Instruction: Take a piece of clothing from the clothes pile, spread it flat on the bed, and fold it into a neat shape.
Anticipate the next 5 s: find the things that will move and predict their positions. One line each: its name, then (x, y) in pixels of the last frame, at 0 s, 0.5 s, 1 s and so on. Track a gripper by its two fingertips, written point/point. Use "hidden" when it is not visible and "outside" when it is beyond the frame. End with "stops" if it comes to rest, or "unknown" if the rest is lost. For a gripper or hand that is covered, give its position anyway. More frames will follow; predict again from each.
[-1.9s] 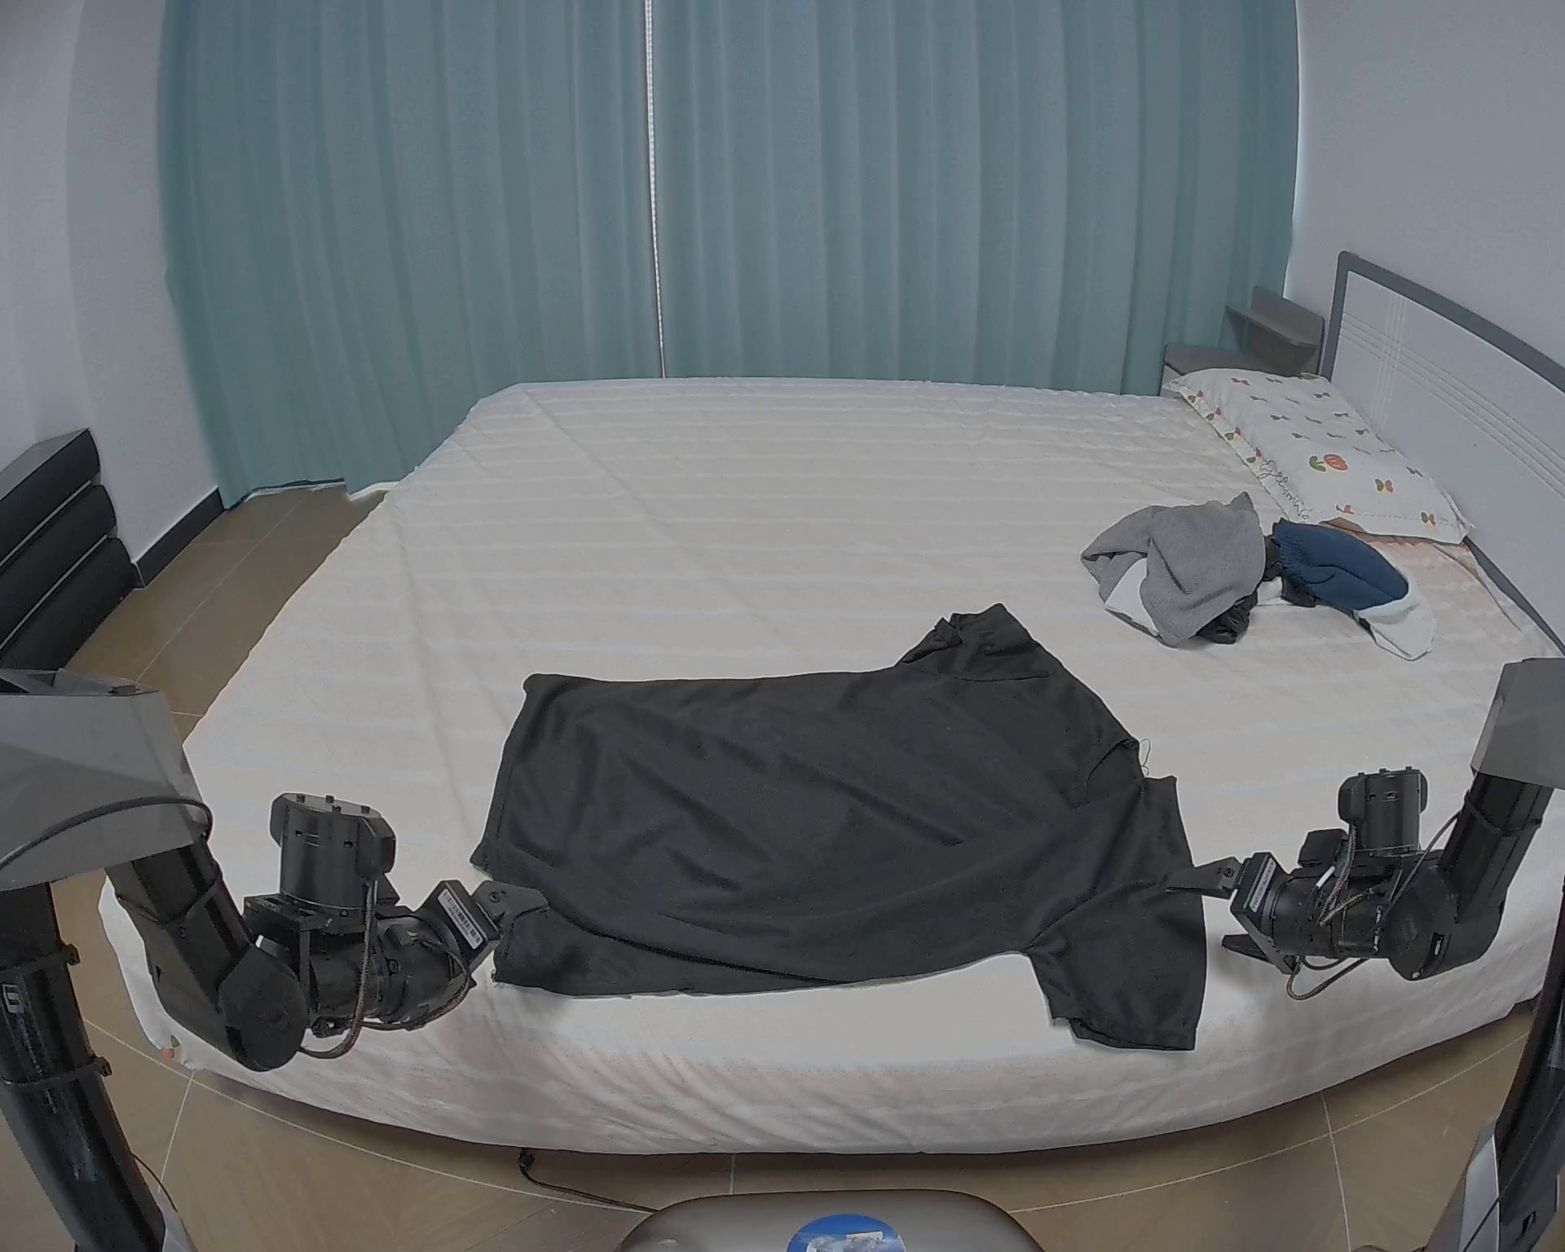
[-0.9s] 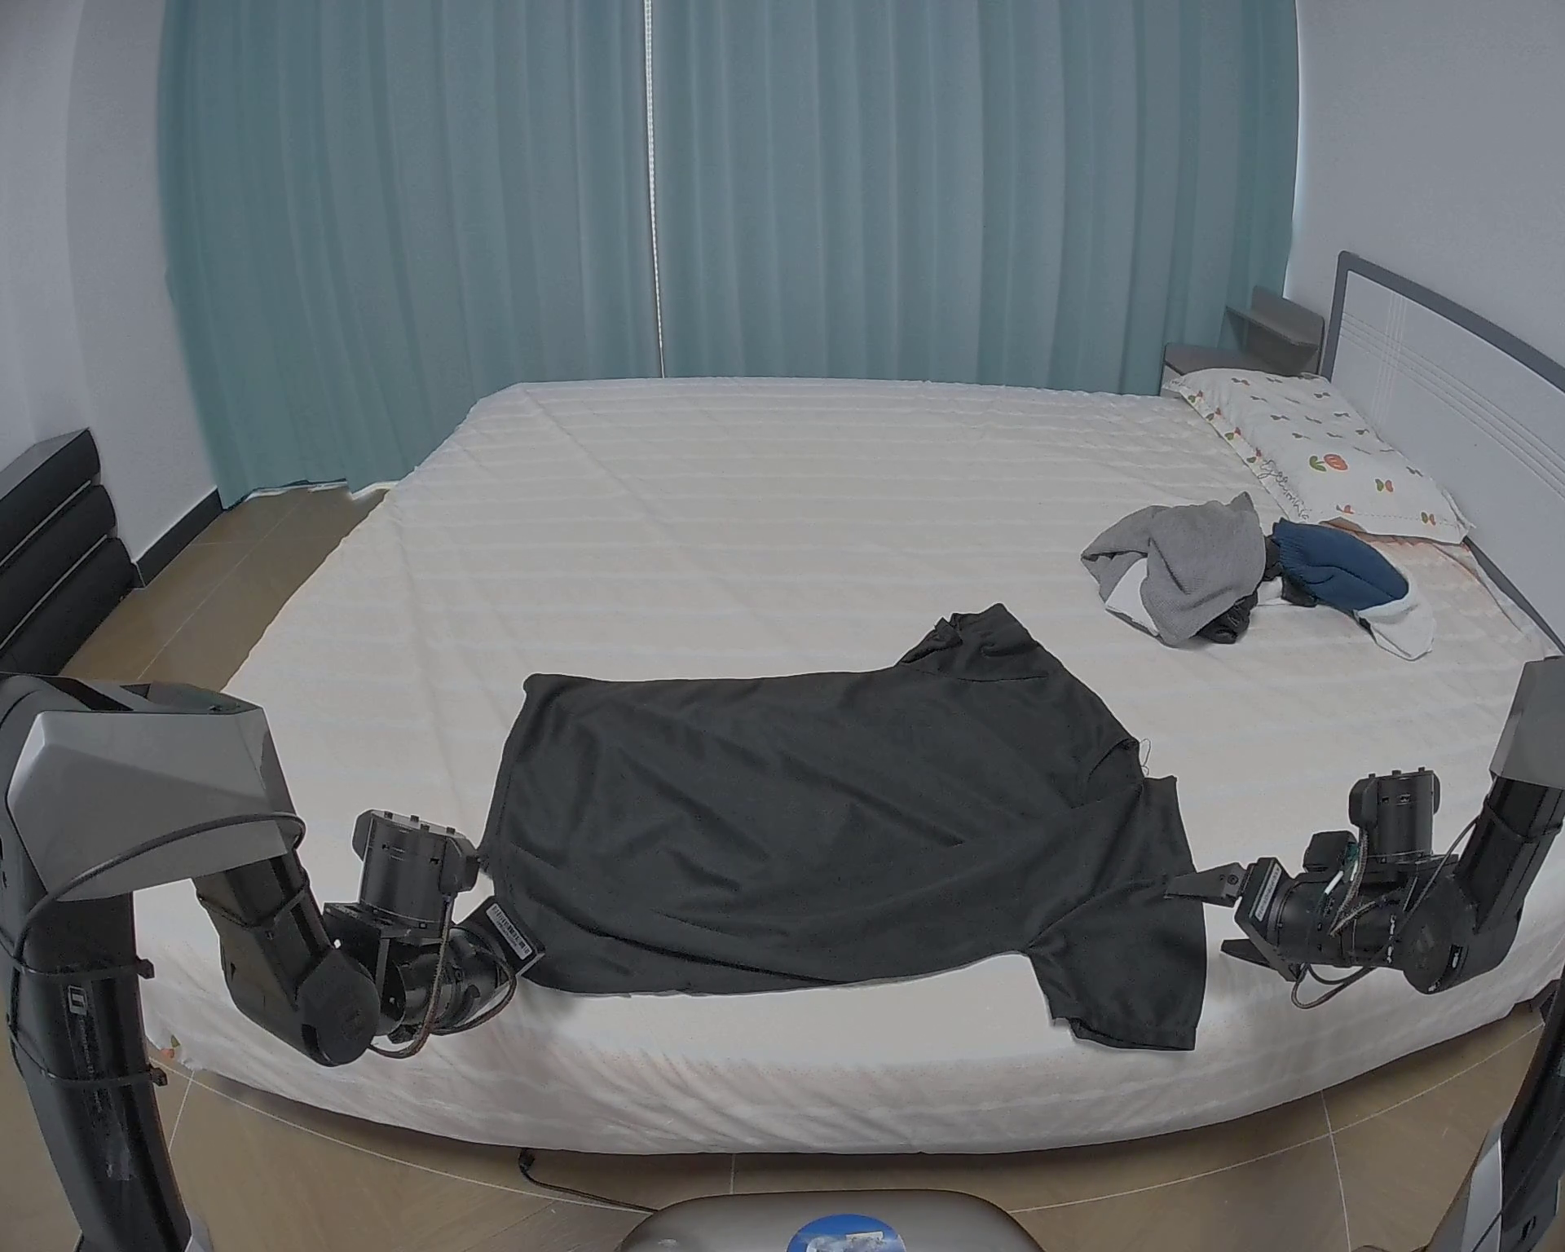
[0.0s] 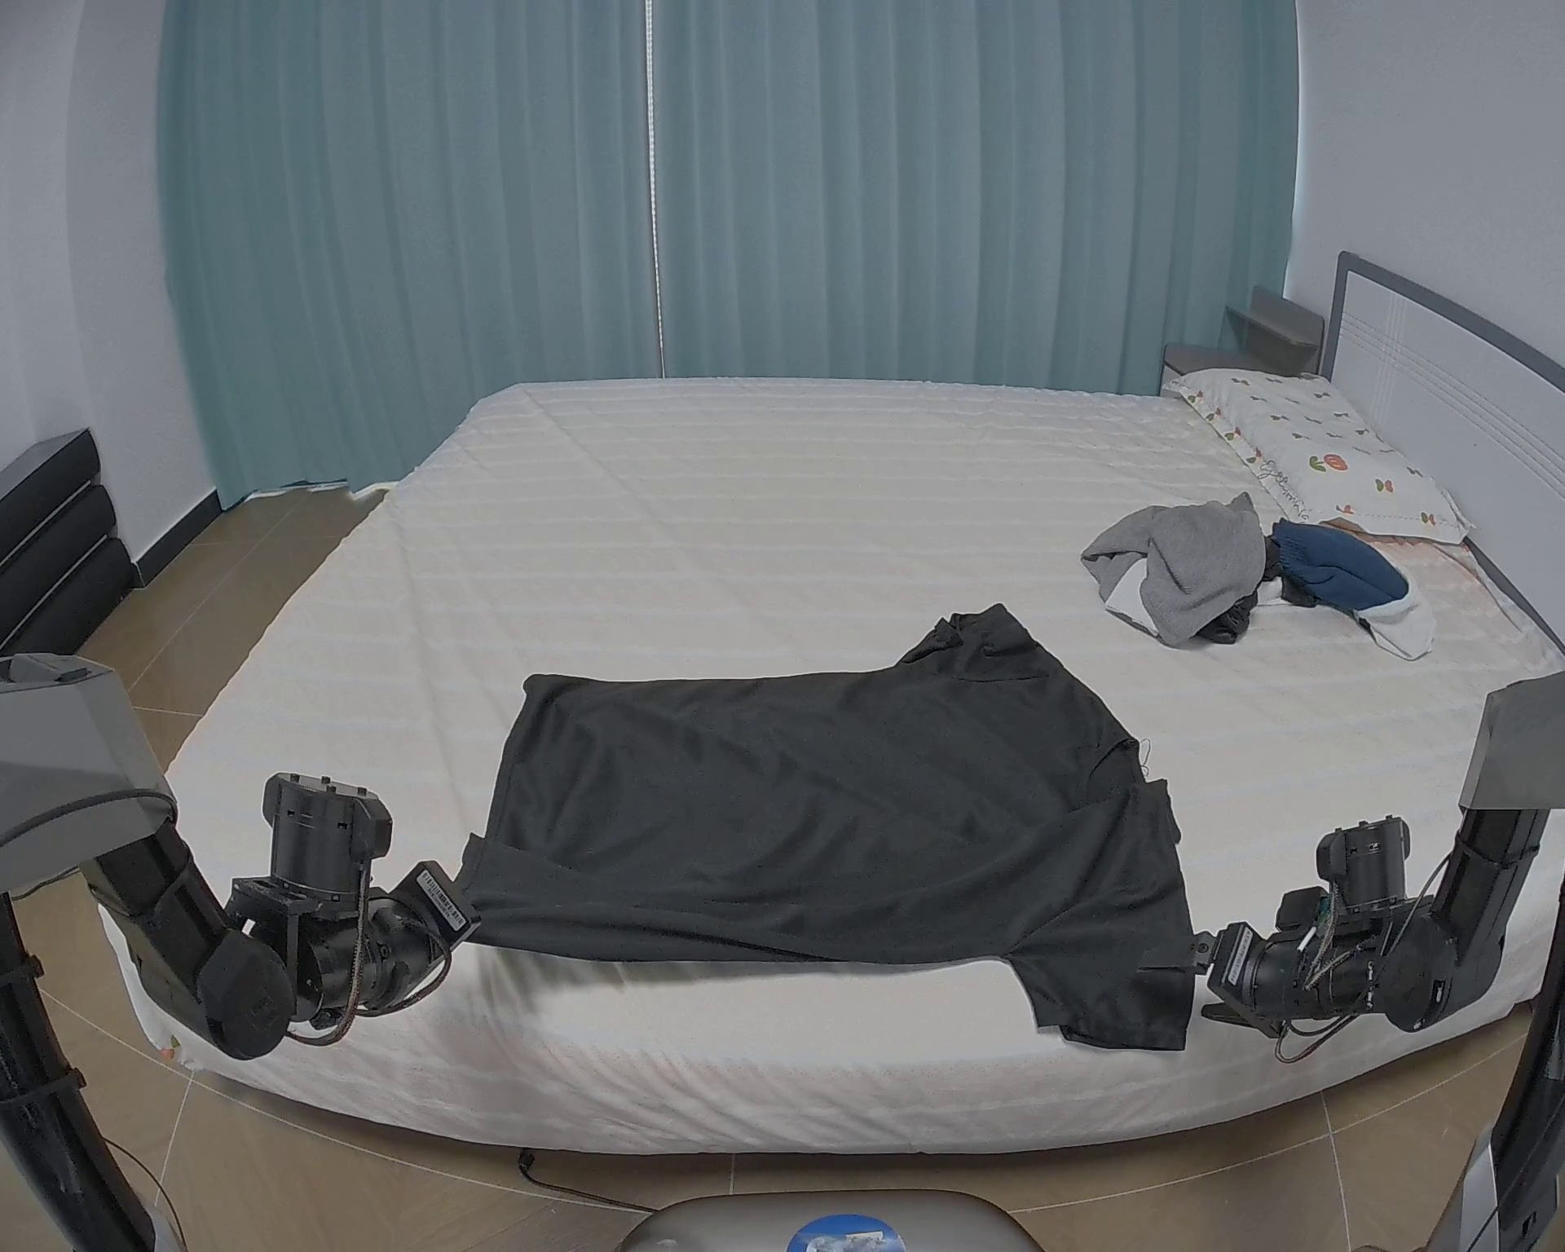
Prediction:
black T-shirt: (849, 819) (849, 819) (853, 824) (853, 827) (850, 842) (847, 870) (844, 885) (846, 893) (849, 897) (847, 911) (846, 917)
robot's left gripper: (459, 926)/(465, 920) (459, 930)/(465, 924) (440, 940)/(446, 936) (395, 892)/(400, 887) (406, 978)/(412, 975) (414, 1060)/(421, 1059) (423, 1089)/(431, 1088) (414, 1052)/(422, 1051) (416, 1054)/(424, 1053) (409, 1086)/(417, 1087) (406, 1098)/(414, 1098)
robot's right gripper: (1144, 951)/(1204, 998) (1163, 975)/(1168, 978) (1216, 961)/(1219, 964) (1286, 877)/(1288, 881) (1277, 960)/(1280, 962) (1256, 1032)/(1260, 1034) (1249, 1064)/(1253, 1065) (1256, 1105)/(1260, 1105) (1248, 1139)/(1252, 1139) (1254, 1163)/(1258, 1163) (1261, 1145)/(1265, 1145)

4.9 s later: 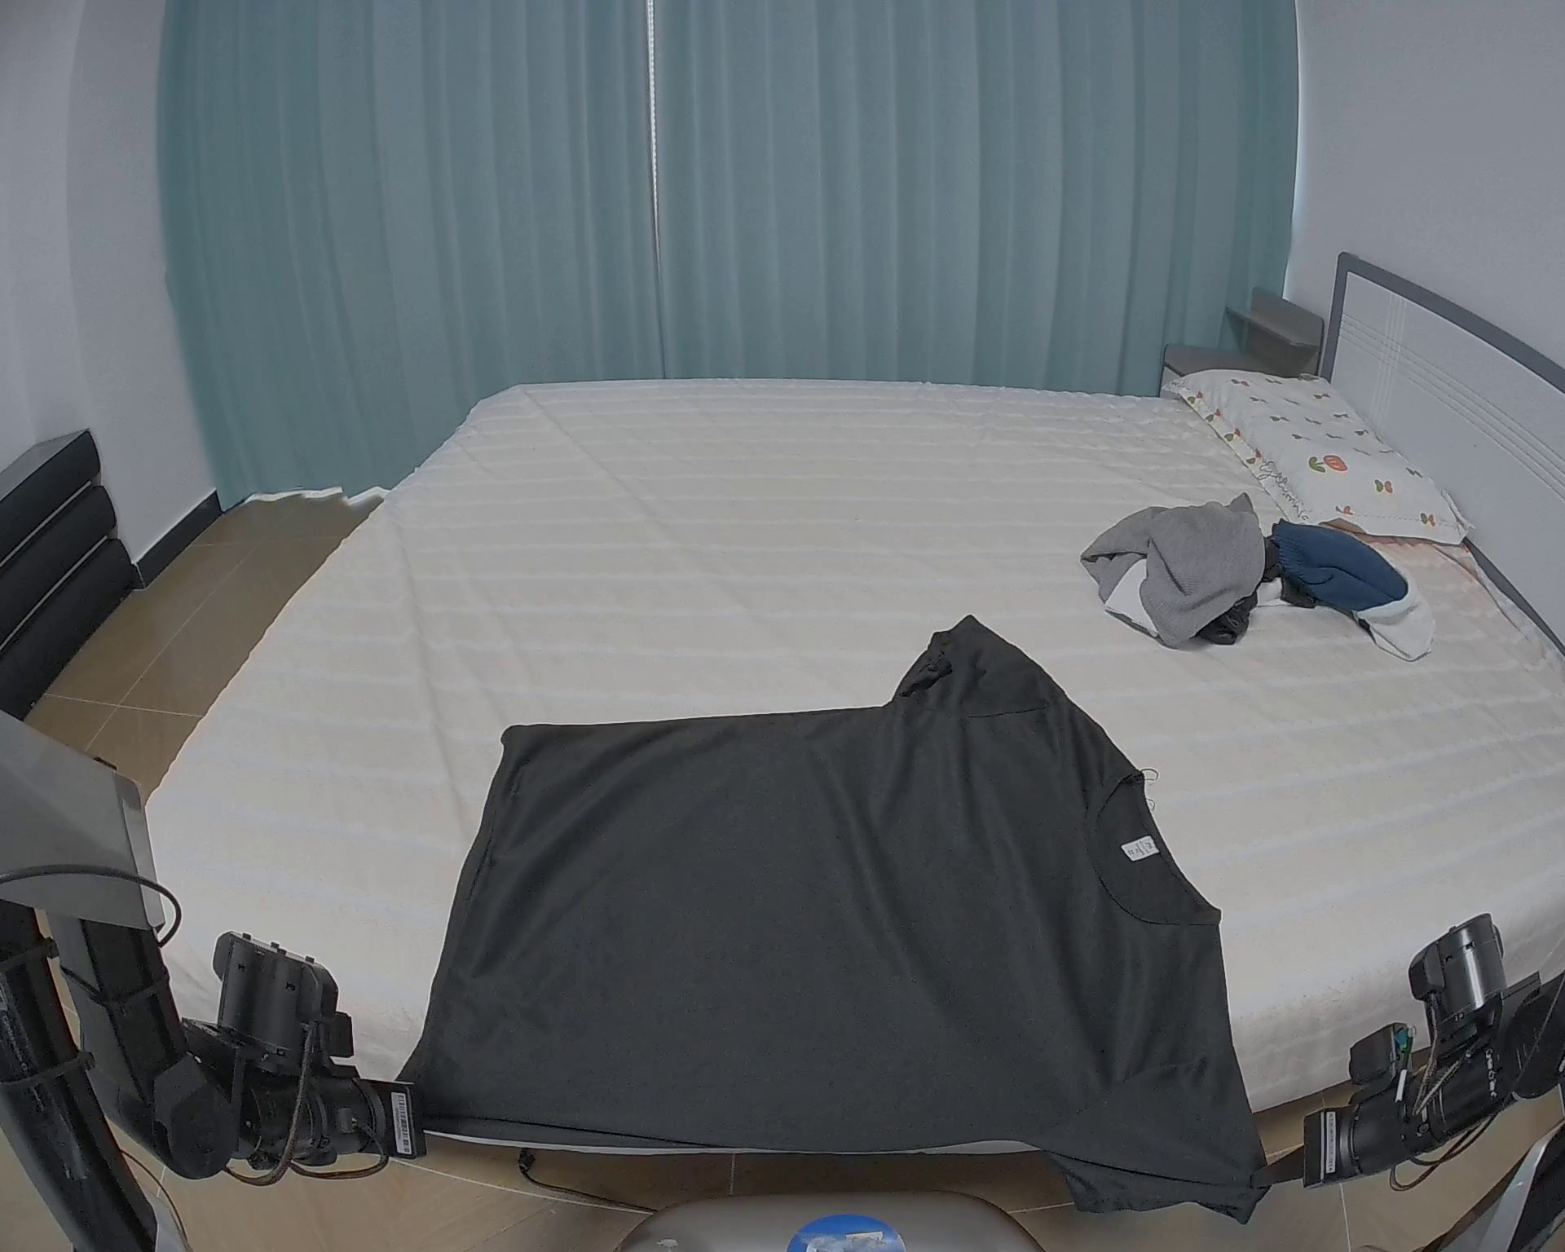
black T-shirt: (846, 922) (847, 897) (849, 875) stops
robot's left gripper: (404, 1107)/(412, 1108) (411, 993)/(418, 992) (410, 925)/(417, 922) (428, 889)/(434, 886) (449, 877)/(456, 874) (463, 889)/(470, 886) (431, 912)/(512, 867) (423, 909)/(488, 845) (421, 923)/(480, 853) stops
robot's right gripper: (1259, 1164)/(1264, 1164) (1267, 1005)/(1271, 1007) (1263, 888)/(1267, 891) (1235, 835)/(1238, 838) (1209, 818)/(1212, 821) (1186, 827)/(1189, 830) (1132, 810)/(1192, 879) (1103, 809)/(1162, 892) (1079, 818)/(1131, 902) (1079, 836)/(1132, 917) (1109, 866)/(1112, 870)

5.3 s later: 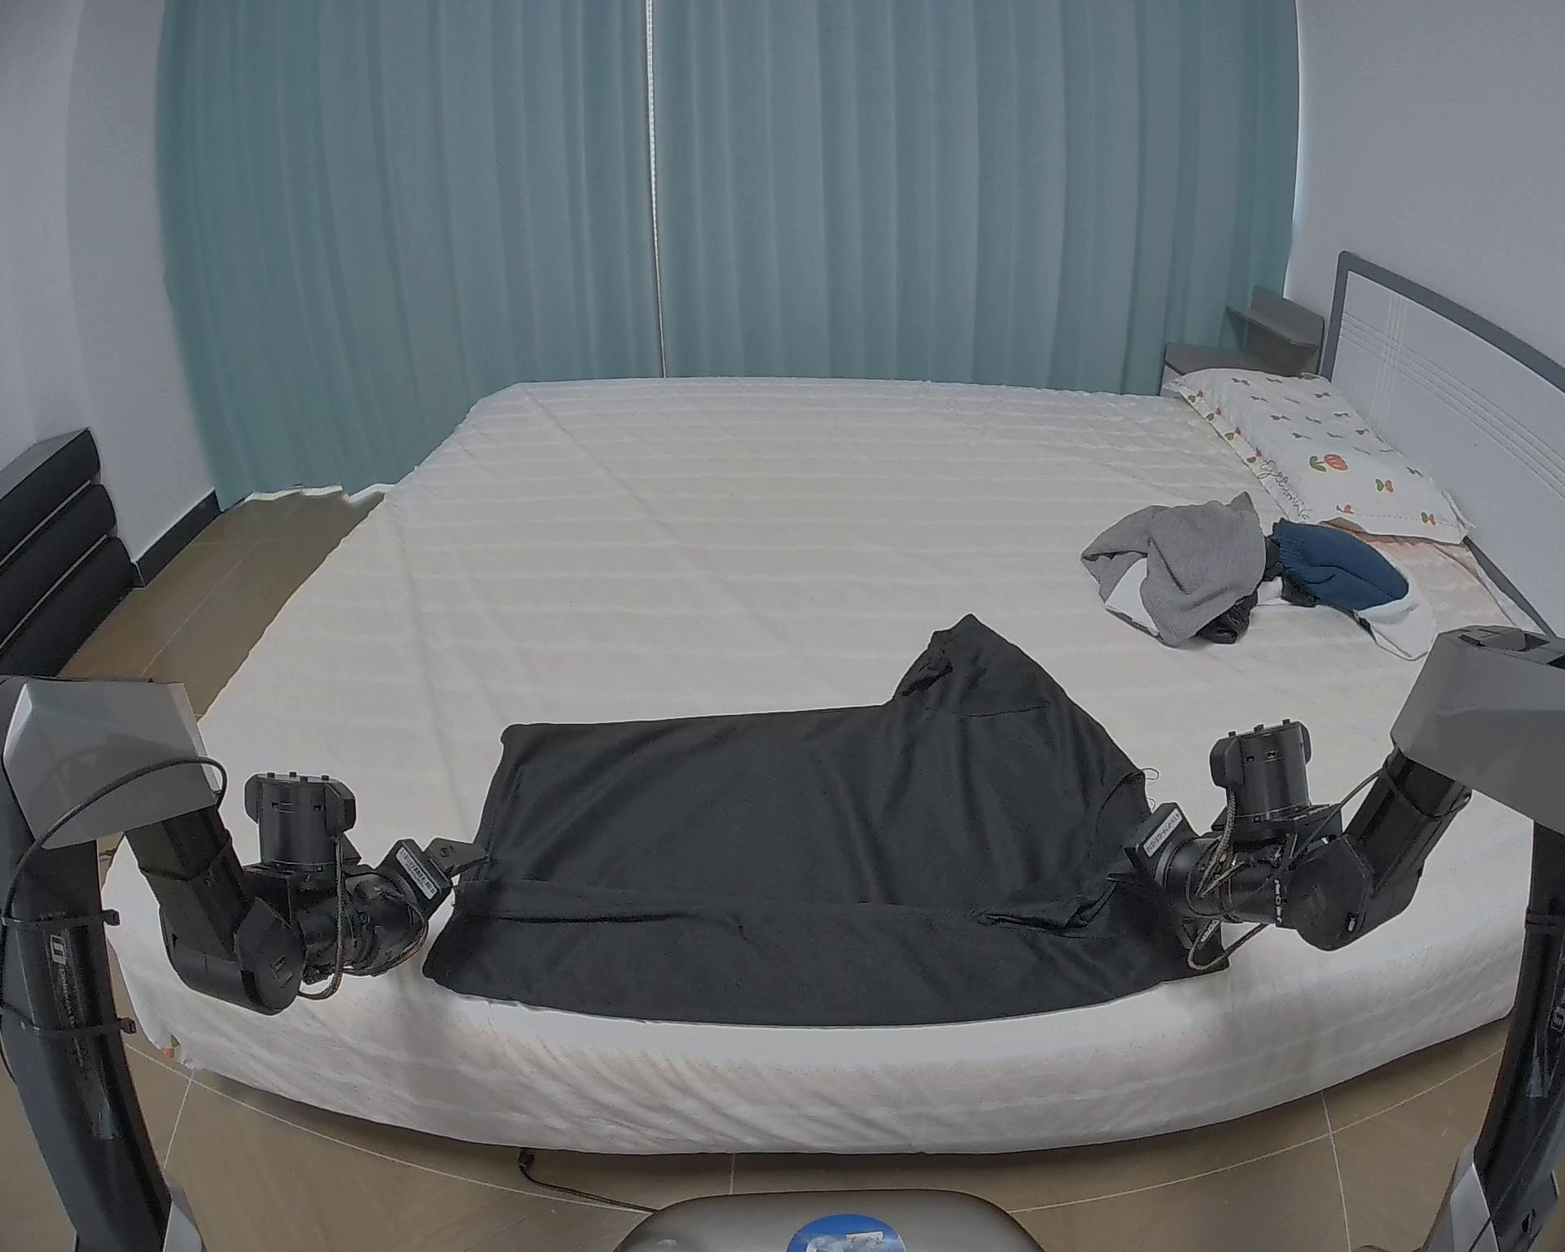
robot's right gripper: (1119, 863)/(1122, 867) (1099, 837)/(1143, 904) (1078, 793)/(1132, 879) (1053, 829)/(1110, 908) (1064, 817)/(1121, 898) (1050, 811)/(1107, 891) (1049, 831)/(1107, 909) (1050, 835)/(1108, 913) (1074, 870)/(1077, 874) (1090, 865)/(1093, 869) (1069, 831)/(1129, 910)

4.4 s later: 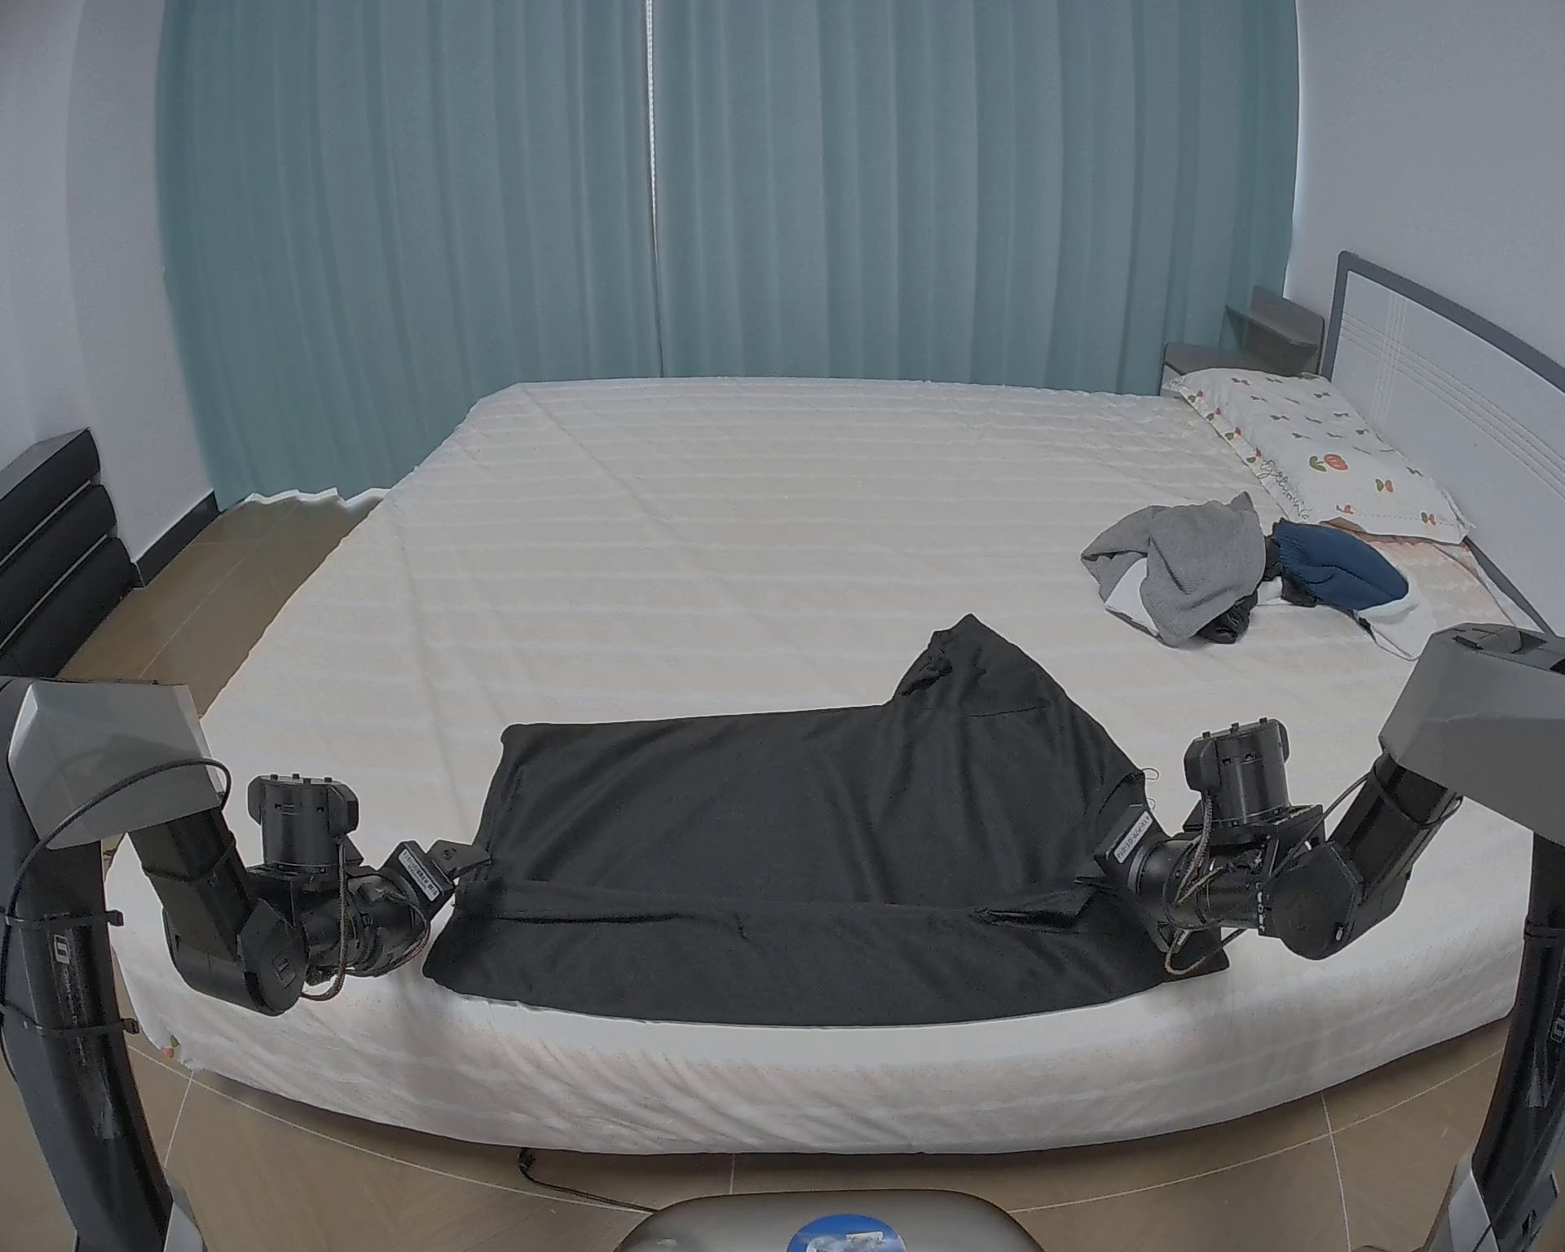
robot's right gripper: (1087, 864)/(1090, 869) (1057, 843)/(1118, 920) (1148, 787)/(1200, 866) (1124, 783)/(1177, 856) (1133, 839)/(1137, 843) (1143, 839)/(1146, 843) (1151, 834)/(1154, 839) (1182, 915)/(1186, 918) (1162, 924)/(1193, 949) (1141, 829)/(1205, 894) (1103, 851)/(1162, 906)

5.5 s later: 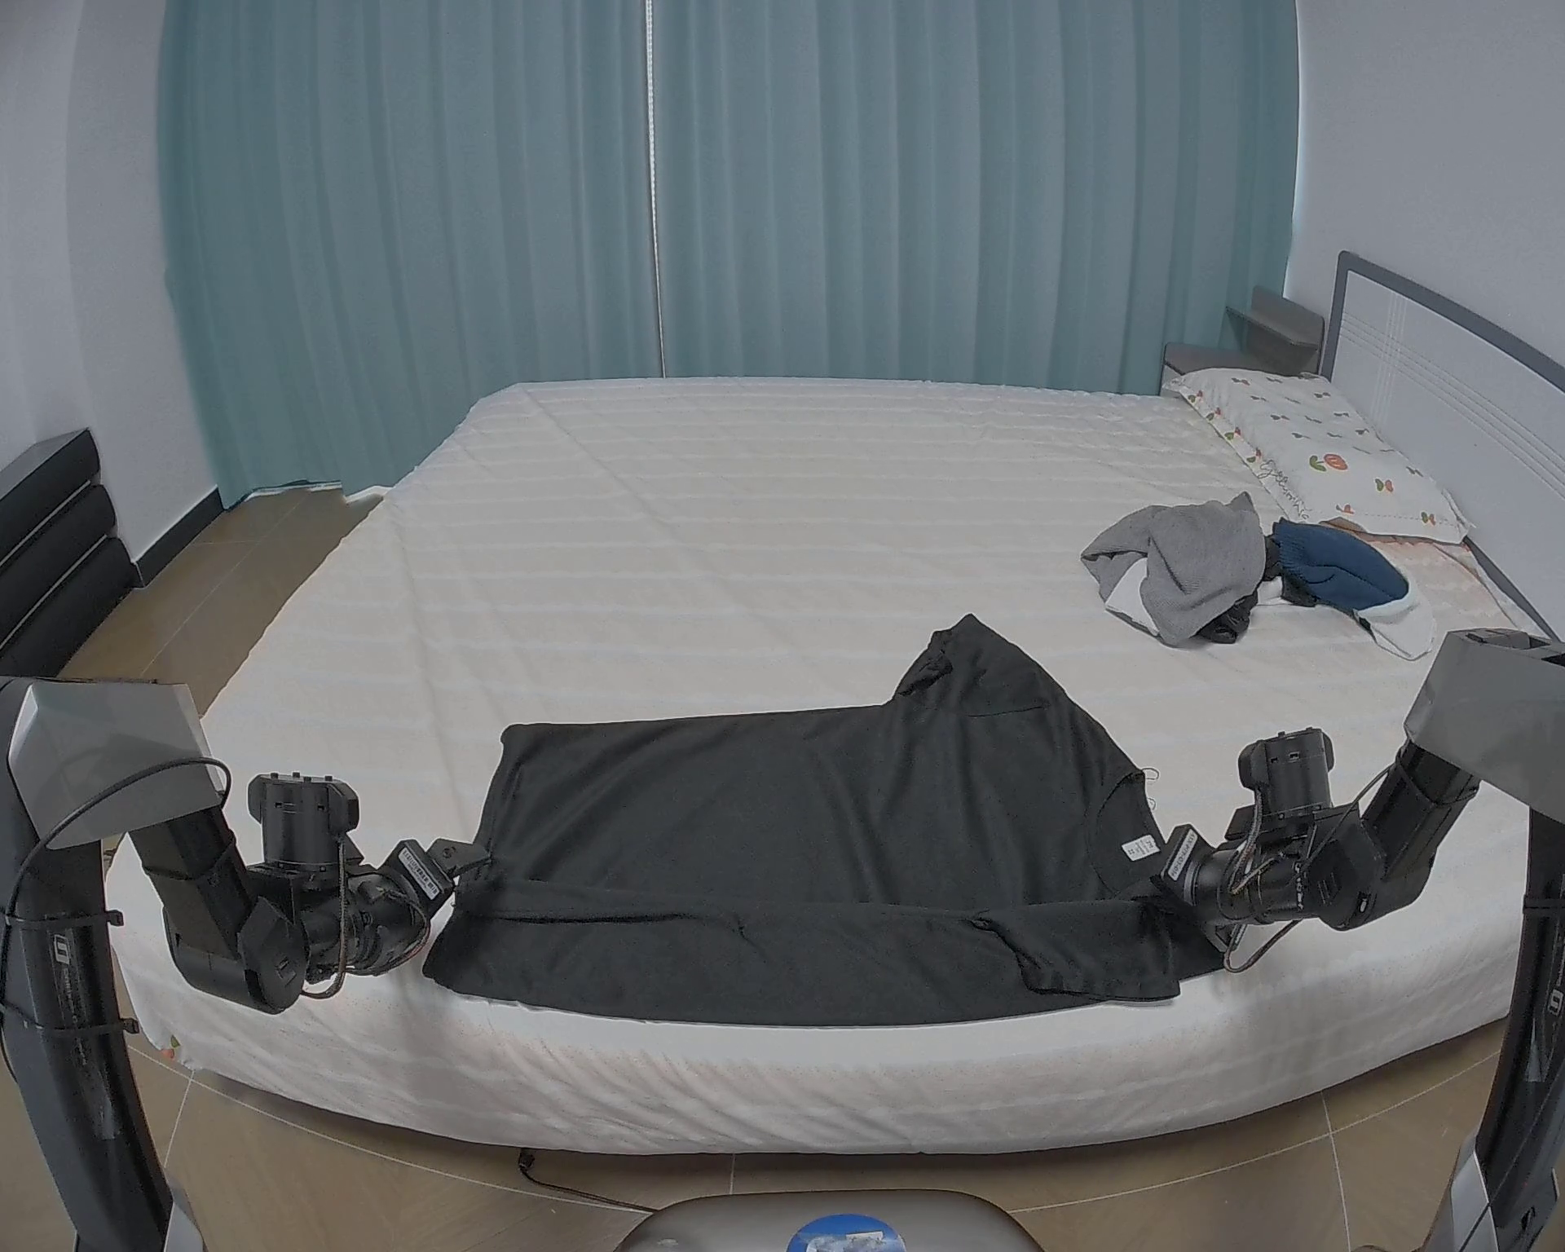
black T-shirt: (849, 866) (849, 866) (849, 871) (851, 912) stops
robot's left gripper: (423, 927)/(482, 857) (413, 914)/(472, 844) (394, 882)/(451, 808) (399, 888)/(456, 809) (446, 944)/(516, 864) (481, 976)/(561, 909) (468, 917)/(529, 830) (416, 868)/(469, 779) (454, 928)/(534, 872) (447, 936)/(530, 885) (472, 920)/(477, 917)
robot's right gripper: (1141, 881)/(1145, 885) (1117, 831)/(1177, 895) (1140, 794)/(1197, 866) (1144, 800)/(1202, 870) (1145, 805)/(1202, 875) (1144, 807)/(1202, 878) (1143, 807)/(1201, 877) (1144, 806)/(1205, 871) (1167, 829)/(1226, 889) (1172, 847)/(1233, 903) (1166, 860)/(1230, 911)

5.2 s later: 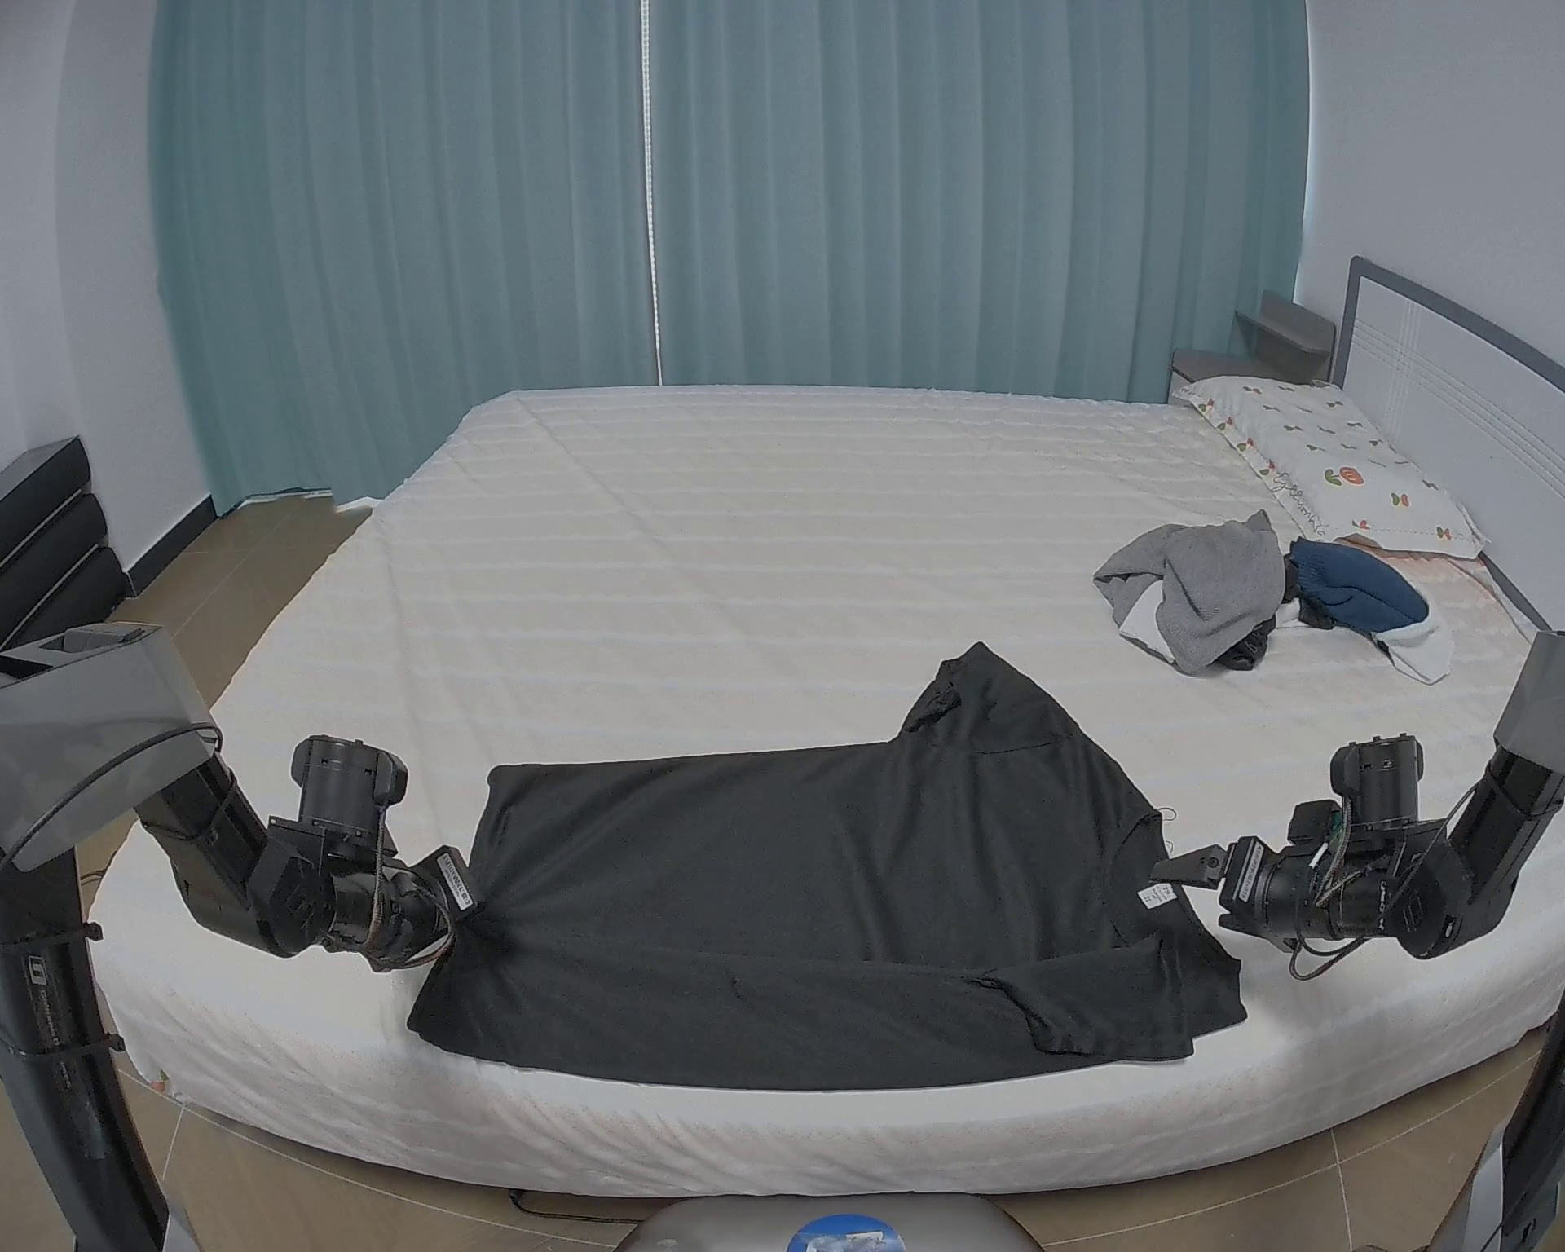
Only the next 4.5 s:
black T-shirt: (851, 915) (851, 915) (851, 914) (851, 912) (851, 911) (851, 910) (851, 910) (851, 915) (853, 942) (834, 946)
robot's left gripper: (465, 916)/(470, 913) (462, 919)/(467, 916) (464, 924)/(469, 921) (465, 929)/(470, 926) (465, 931)/(470, 927) (428, 952)/(508, 900) (404, 938)/(479, 873) (401, 927)/(474, 859) (409, 915)/(476, 839) (404, 903)/(469, 825)
robot's right gripper: (1155, 864)/(1220, 909) (1129, 893)/(1196, 920) (1147, 926)/(1165, 930) (1172, 914)/(1176, 914) (1176, 888)/(1180, 890) (1143, 881)/(1201, 908) (1166, 831)/(1212, 897) stops

